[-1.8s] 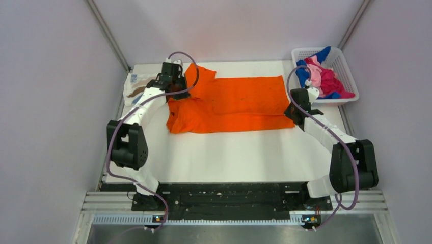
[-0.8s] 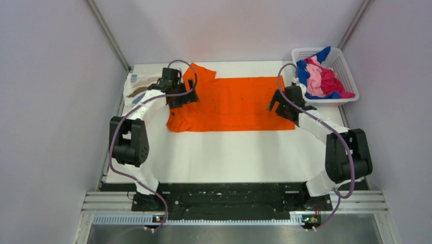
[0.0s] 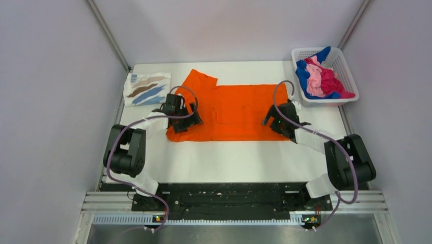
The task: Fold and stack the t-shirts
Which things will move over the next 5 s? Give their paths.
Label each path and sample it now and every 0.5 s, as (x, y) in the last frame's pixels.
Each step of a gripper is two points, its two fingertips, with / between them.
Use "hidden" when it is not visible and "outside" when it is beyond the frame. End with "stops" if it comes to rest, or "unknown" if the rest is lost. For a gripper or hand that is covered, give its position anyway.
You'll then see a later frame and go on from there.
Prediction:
orange t-shirt: (227, 111) (229, 128) (230, 137) (229, 140) stops
robot's left gripper: (188, 130)/(202, 123) (188, 153)/(204, 146) (186, 159)/(202, 151) (182, 160)/(199, 152) (183, 127)/(201, 120) (184, 87)/(198, 82) (185, 94)/(194, 92) (189, 96)/(192, 96) (191, 97)/(191, 97) (190, 100)/(190, 100) (192, 104)/(192, 104)
robot's right gripper: (263, 122)/(279, 130) (269, 141)/(285, 151) (271, 149)/(287, 160) (274, 145)/(291, 155) (276, 123)/(293, 132) (275, 118)/(293, 125) (275, 120)/(293, 126) (276, 119)/(294, 126) (279, 109)/(296, 115) (277, 102)/(291, 106) (279, 106)/(290, 109)

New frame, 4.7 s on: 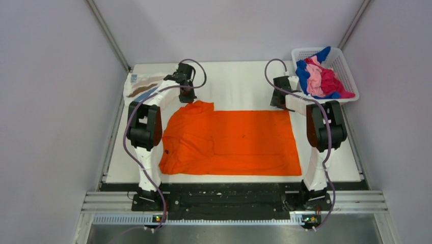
orange t-shirt: (228, 142) (228, 142) (228, 142) (228, 142) (229, 145) (230, 150) (231, 152) (231, 153) (231, 153) (231, 153) (232, 156)
robot's left gripper: (191, 102)/(191, 102) (192, 104)/(192, 104) (191, 105)/(191, 105) (190, 107)/(190, 107) (185, 119)/(185, 119) (181, 131)/(181, 131) (177, 145)/(177, 145) (177, 159)/(178, 159) (173, 158)/(190, 151) (189, 147)/(207, 142) (197, 164)/(213, 161)
robot's right gripper: (278, 105)/(291, 108) (281, 108)/(291, 111) (286, 111)/(287, 111) (289, 110)/(289, 110) (291, 116)/(291, 116) (292, 124)/(292, 124) (293, 131)/(293, 131) (291, 140)/(294, 141) (289, 134)/(308, 143) (286, 132)/(305, 141) (285, 132)/(304, 140)

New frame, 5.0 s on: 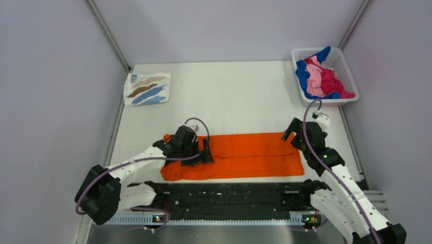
orange t-shirt: (232, 156) (233, 156) (233, 156) (233, 148) (235, 129) (237, 119) stops
robot's left gripper: (197, 164)/(213, 161) (203, 172)/(220, 174) (199, 158)/(217, 157) (195, 140)/(209, 131) (227, 87)/(238, 78) (239, 80)/(248, 71) (233, 80)/(245, 72) (218, 128)/(234, 125) (209, 166)/(224, 164) (213, 172)/(221, 170) (219, 171)/(219, 171)
robot's right gripper: (285, 132)/(304, 141) (284, 131)/(303, 140) (267, 131)/(284, 136) (253, 138)/(269, 142) (235, 154)/(251, 152) (229, 154)/(244, 150) (240, 141)/(257, 140) (249, 157)/(265, 158) (253, 163)/(264, 164) (256, 165)/(261, 166) (258, 167)/(258, 167)

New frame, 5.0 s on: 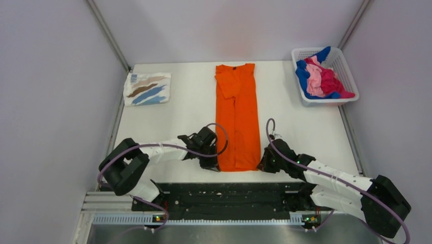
orange t-shirt: (237, 119) (236, 123) (236, 115) (236, 107) (236, 104) stops
robot's left gripper: (219, 171)/(219, 171) (218, 177)/(218, 177) (227, 150)/(227, 150) (222, 120)/(222, 120) (220, 108)/(220, 108) (220, 106)/(220, 106) (216, 101)/(227, 98) (208, 113)/(222, 109) (209, 129)/(220, 125) (213, 132)/(218, 130) (216, 131)/(216, 131)
robot's right gripper: (258, 167)/(258, 167) (258, 172)/(258, 172) (253, 147)/(253, 147) (256, 120)/(256, 120) (256, 108)/(256, 108) (255, 105)/(255, 105) (250, 97)/(262, 100) (252, 105)/(267, 110) (255, 125)/(269, 131) (253, 126)/(266, 132) (253, 128)/(260, 131)

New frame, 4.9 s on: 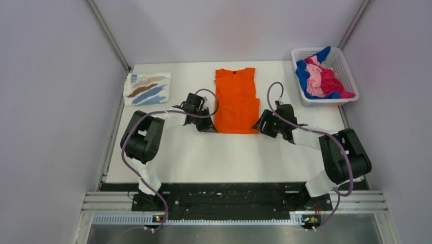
orange t-shirt: (236, 101) (236, 101) (229, 119) (226, 136) (225, 137) (227, 135) (226, 128) (227, 127) stops
robot's left gripper: (216, 131)/(216, 131) (217, 131)/(217, 131) (204, 146)/(204, 146) (193, 139)/(193, 139) (195, 128)/(195, 128) (205, 115)/(205, 115) (209, 104)/(209, 104) (206, 99)/(220, 95) (216, 105)/(230, 102) (219, 109)/(232, 105) (207, 117)/(222, 114)
robot's right gripper: (252, 128)/(260, 131) (255, 132)/(256, 132) (246, 147)/(246, 147) (241, 149)/(241, 149) (244, 143)/(245, 143) (251, 134)/(251, 134) (251, 121)/(251, 121) (253, 109)/(258, 114) (239, 110)/(250, 113) (237, 118)/(249, 122) (240, 115)/(254, 119)

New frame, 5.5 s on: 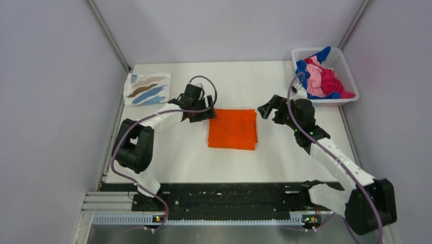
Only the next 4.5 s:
orange t-shirt: (233, 129) (233, 129) (231, 125) (198, 103) (171, 86) (158, 75) (152, 78) (149, 83) (149, 84) (147, 86)
robot's left gripper: (203, 120)/(216, 117) (211, 125)/(218, 124) (213, 117)/(213, 117) (181, 90)/(181, 90) (160, 74)/(160, 74) (153, 61)/(153, 61) (147, 62)/(147, 62) (140, 70)/(141, 70) (134, 70)/(143, 71) (134, 72)/(152, 70)
robot's right gripper: (259, 108)/(275, 111) (277, 115)/(293, 122) (278, 117)/(294, 124) (279, 117)/(296, 125) (280, 118)/(297, 126) (280, 119)/(296, 128) (280, 121)/(297, 129) stops

